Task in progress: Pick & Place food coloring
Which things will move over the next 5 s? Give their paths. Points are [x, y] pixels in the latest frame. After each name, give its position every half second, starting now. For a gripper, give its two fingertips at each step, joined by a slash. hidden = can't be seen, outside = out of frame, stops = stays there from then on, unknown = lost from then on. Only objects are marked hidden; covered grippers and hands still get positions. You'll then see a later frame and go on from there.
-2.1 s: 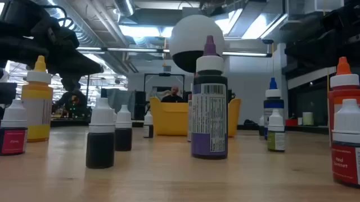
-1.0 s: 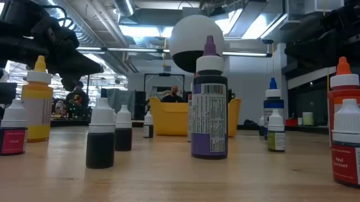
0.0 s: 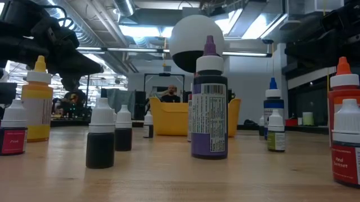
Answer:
robot's left gripper: [101, 72]/[100, 69] [101, 72]/[100, 69] [105, 73]/[105, 71] [109, 51]/[109, 49] [113, 35]/[114, 33] [114, 68]/[114, 64] [117, 100]/[115, 96] [122, 119]/[119, 117] [123, 122]/[122, 121] [125, 112]/[125, 111] [158, 56]/[158, 54]
robot's right gripper: [288, 52]/[285, 53] [288, 52]/[285, 53] [288, 51]/[285, 53] [287, 41]/[284, 43] [285, 20]/[284, 23] [267, 18]/[267, 21] [265, 21]/[264, 23] stops

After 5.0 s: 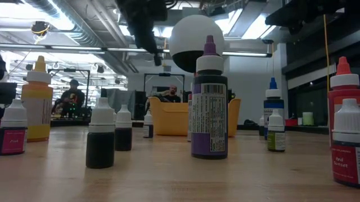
small white-capped food coloring bottle: [157, 57] [170, 80] [170, 103] hidden hidden hidden hidden hidden hidden hidden hidden
robot's left gripper: [158, 56]/[158, 54] [171, 78]/[171, 77] [171, 101]/[171, 100] [172, 115]/[172, 115] [171, 115]/[172, 115] [170, 120]/[170, 121] [169, 120]/[169, 121] [169, 120]/[169, 121] [170, 118]/[171, 118] [178, 115]/[177, 117] [179, 116]/[176, 119]

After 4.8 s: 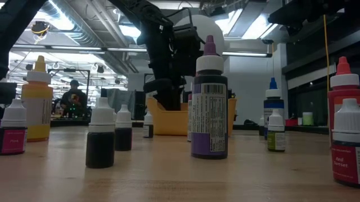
robot's left gripper: [179, 115]/[175, 118] [178, 121]/[174, 124] [180, 121]/[175, 124] [181, 121]/[174, 124] [183, 120]/[177, 123] [183, 129]/[177, 133] [187, 123]/[182, 127] [178, 120]/[174, 124] [166, 110]/[166, 112] [171, 108]/[178, 108] [167, 126]/[172, 127]

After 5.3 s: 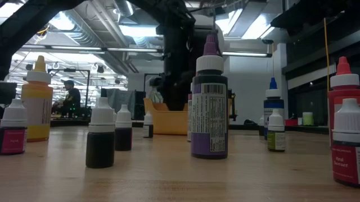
small white-capped food coloring bottle: hidden hidden hidden hidden hidden hidden [186, 89] [200, 28] hidden hidden hidden
robot's left gripper: [173, 114]/[179, 114] [164, 121]/[171, 123] [156, 120]/[164, 124] [153, 129]/[159, 134] [156, 129]/[160, 133] [162, 126]/[164, 128] [189, 91]/[192, 92] [206, 35]/[209, 33] outside outside outside
robot's right gripper: [272, 24]/[270, 26] [272, 24]/[271, 26] [273, 23]/[272, 25] [276, 22]/[274, 24] [276, 22]/[274, 24] [276, 23]/[275, 25] [276, 24]/[274, 26] [275, 21]/[273, 23] outside outside outside

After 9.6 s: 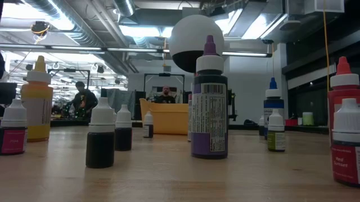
small white-capped food coloring bottle: hidden hidden hidden hidden [173, 68] [171, 98] hidden hidden hidden hidden hidden
robot's left gripper: outside outside outside outside [169, 80]/[169, 79] [171, 102]/[173, 101] [170, 113]/[171, 113] [164, 117]/[166, 118] [162, 118]/[164, 119] [162, 123]/[164, 123] [160, 122]/[162, 122]

